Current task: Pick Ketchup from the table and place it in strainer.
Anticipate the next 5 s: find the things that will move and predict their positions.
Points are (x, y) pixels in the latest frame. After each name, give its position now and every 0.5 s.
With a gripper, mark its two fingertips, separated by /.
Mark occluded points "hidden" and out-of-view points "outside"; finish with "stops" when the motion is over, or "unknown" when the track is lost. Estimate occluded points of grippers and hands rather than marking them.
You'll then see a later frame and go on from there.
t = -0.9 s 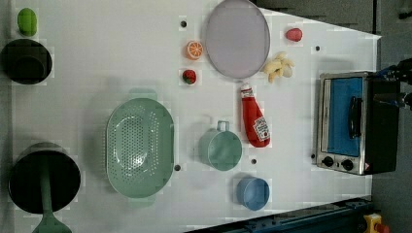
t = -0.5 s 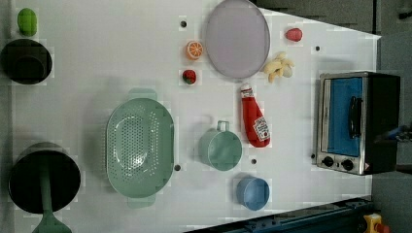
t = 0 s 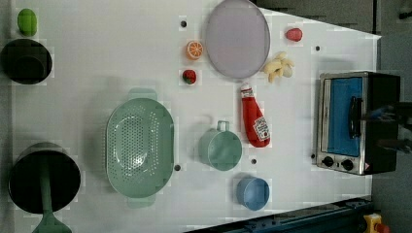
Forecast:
red ketchup bottle: (255, 118) (255, 118) (255, 118) (255, 118) (258, 116) (277, 108) (297, 99) (305, 95) (234, 121) (164, 146) (137, 152)
black robot gripper: (362, 117)/(377, 143) (300, 127)/(320, 138) (266, 125)/(281, 127) (253, 121)/(265, 120) (247, 126)/(262, 125) (265, 120)/(280, 120) (282, 113)/(299, 115) (288, 110)/(307, 114) (219, 135)/(236, 140) (149, 160)/(165, 165) (129, 161)/(140, 165)

